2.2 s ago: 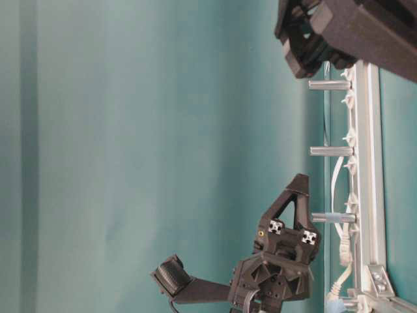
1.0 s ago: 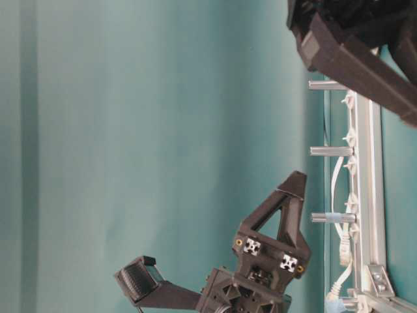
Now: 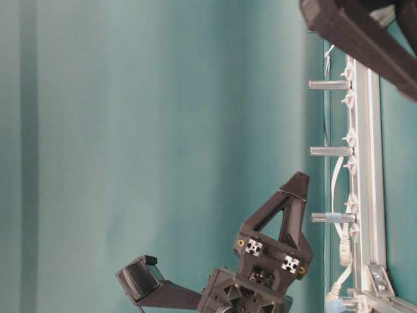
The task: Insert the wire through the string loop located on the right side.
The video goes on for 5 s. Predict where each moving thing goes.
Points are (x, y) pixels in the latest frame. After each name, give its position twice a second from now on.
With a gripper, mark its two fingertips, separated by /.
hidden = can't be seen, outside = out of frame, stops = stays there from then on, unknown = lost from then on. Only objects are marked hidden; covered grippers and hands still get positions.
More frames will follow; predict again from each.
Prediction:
left gripper: (304, 173)/(302, 175) (315, 179)/(311, 180) (319, 181)/(316, 182) (319, 181)/(316, 182) (319, 180)/(316, 182) (319, 180)/(316, 181) (320, 182)/(317, 183) (321, 184)/(318, 185) (323, 185)/(319, 187) stops

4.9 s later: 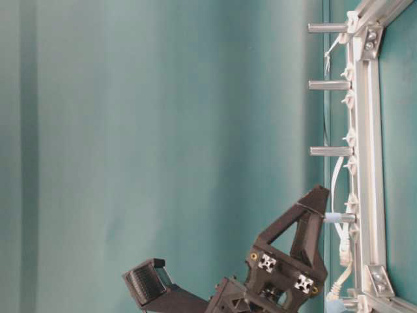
left gripper: (324, 186)/(321, 188) (324, 186)/(321, 188) (330, 190)/(326, 190) (330, 190)/(326, 190) (330, 190)/(326, 190) (330, 190)/(326, 190) (330, 190)/(326, 190) (330, 190)/(326, 190) (329, 189)/(325, 190) (329, 189)/(325, 190) (334, 192)/(330, 193)

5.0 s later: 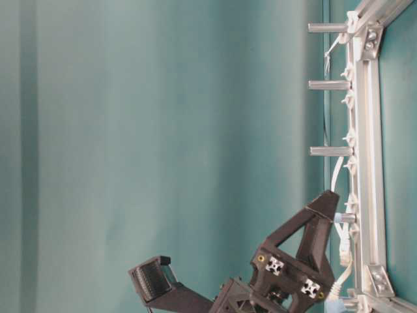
left gripper: (334, 192)/(330, 193) (334, 190)/(330, 191) (334, 189)/(330, 189) (365, 190)/(346, 191) (405, 193)/(392, 196) outside outside outside outside outside outside

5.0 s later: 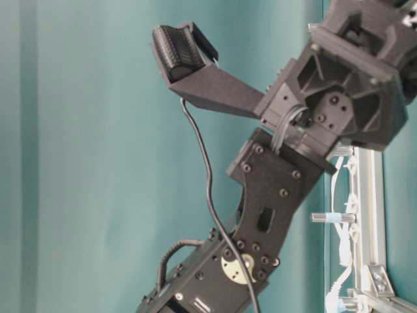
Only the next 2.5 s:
black wire: hidden hidden (410, 49) (404, 208) hidden hidden

